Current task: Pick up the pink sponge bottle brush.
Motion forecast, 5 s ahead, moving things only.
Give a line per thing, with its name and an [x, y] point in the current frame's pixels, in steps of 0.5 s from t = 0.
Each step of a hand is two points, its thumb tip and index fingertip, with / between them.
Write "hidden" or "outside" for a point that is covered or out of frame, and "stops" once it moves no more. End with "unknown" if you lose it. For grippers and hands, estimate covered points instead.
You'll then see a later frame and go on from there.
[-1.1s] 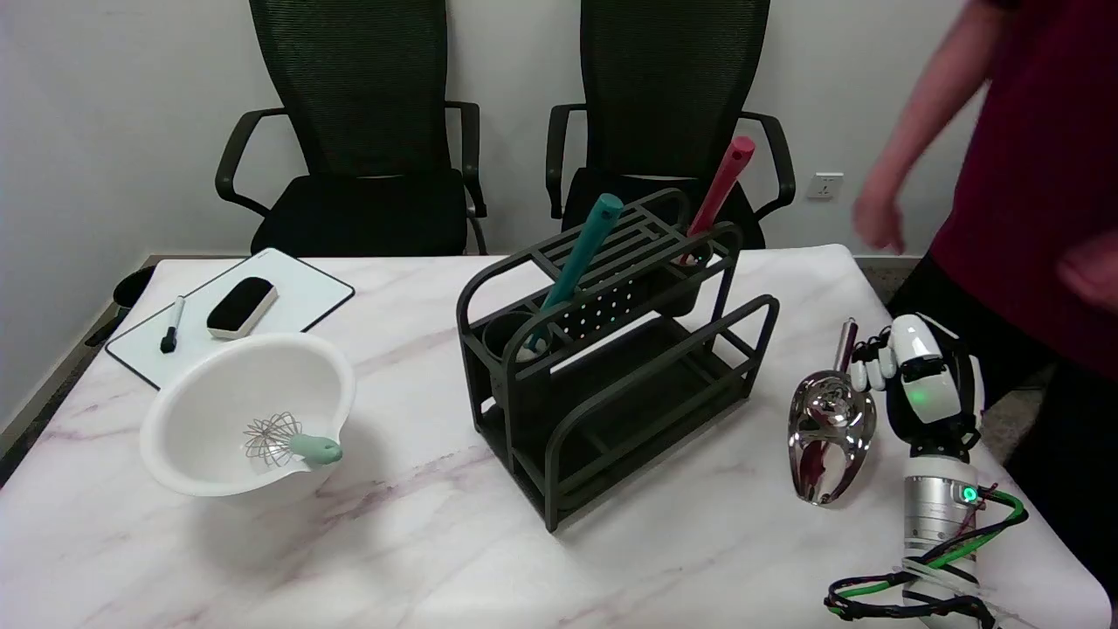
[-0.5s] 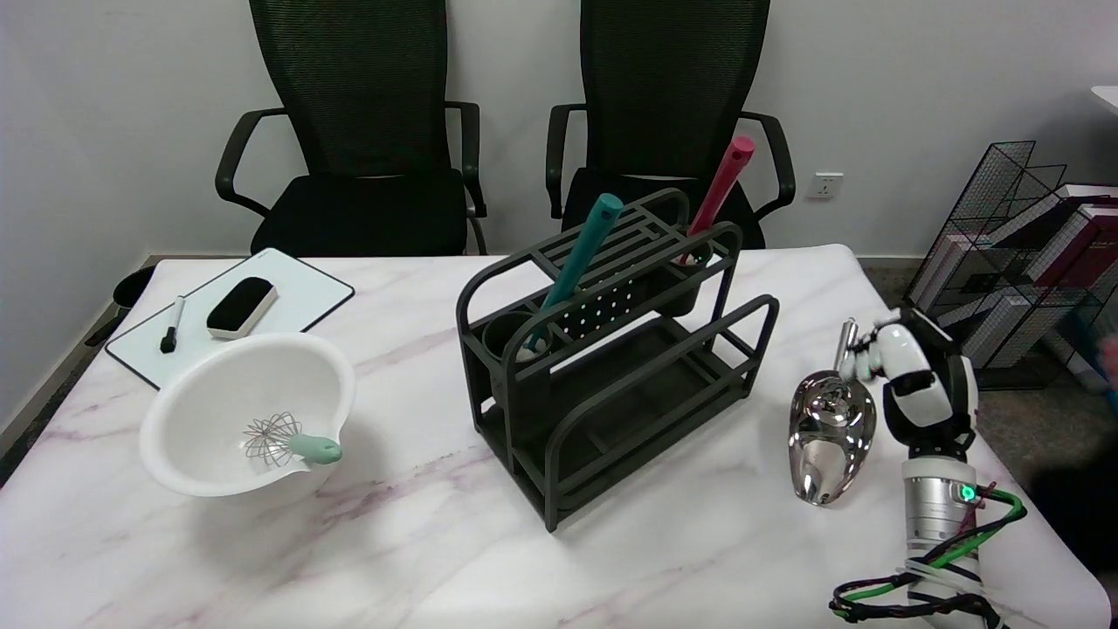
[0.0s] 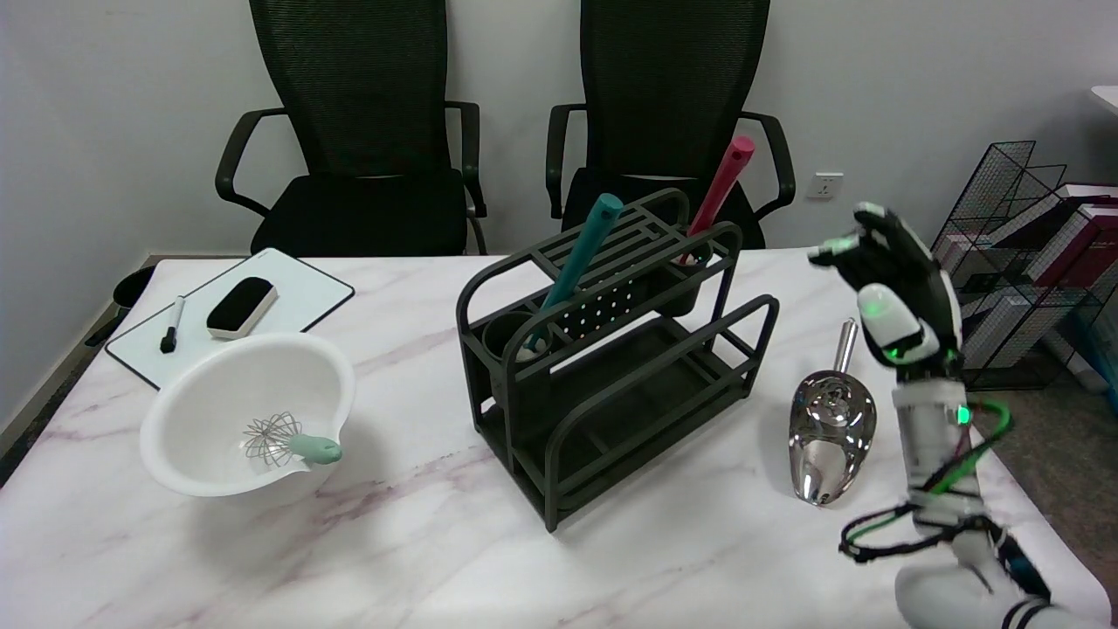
pink sponge bottle brush: [709, 210] [709, 210] [709, 210] [709, 210] [708, 211] [700, 216] [699, 215] [700, 213] [706, 209] [721, 193] [738, 170]
five-fingered robot hand: [811, 259]/[858, 213] [790, 236]/[816, 160] [769, 213]/[774, 106] [748, 190]/[732, 52] [686, 187]/[671, 85] [662, 188]/[642, 174] [657, 196]/[661, 180] [669, 187]/[675, 191] [684, 173]/[691, 194] [706, 144]/[713, 177] [728, 108]/[735, 150]

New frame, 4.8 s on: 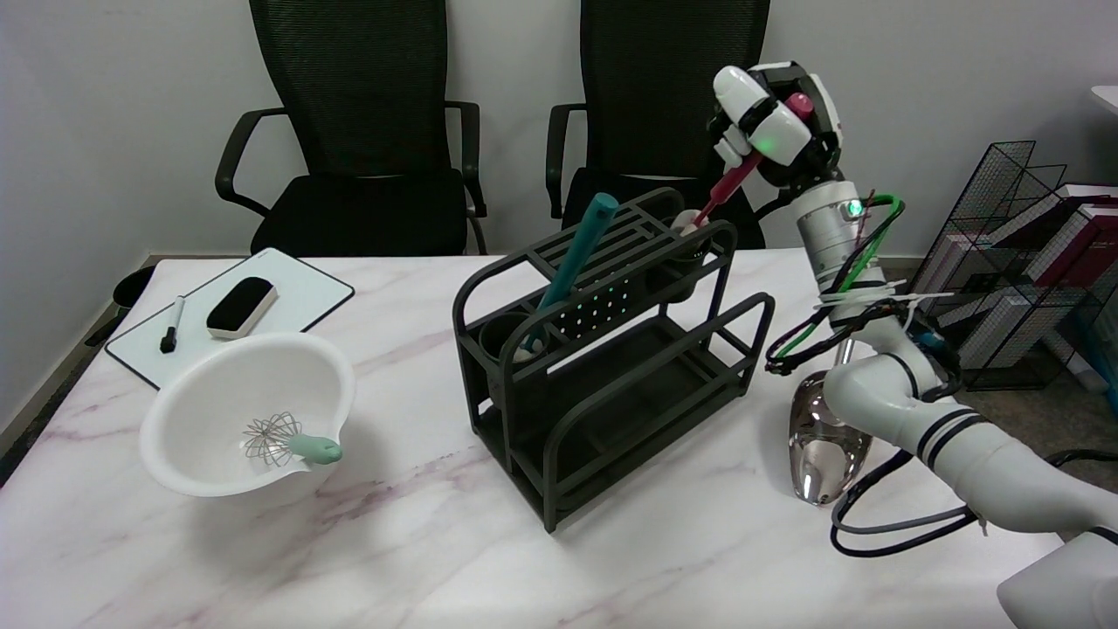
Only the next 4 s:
pink sponge bottle brush: [732, 176] [748, 159] [772, 151] [841, 151] [895, 142] [931, 189] [916, 256] [870, 326] [842, 369]
five-fingered robot hand: [721, 119]/[727, 159] [739, 93]/[747, 137] [769, 78]/[777, 129] [859, 73]/[849, 130] [928, 60]/[904, 124] [943, 117]/[933, 174] [910, 198]/[913, 244] [851, 284]/[862, 319] [816, 335]/[832, 363]

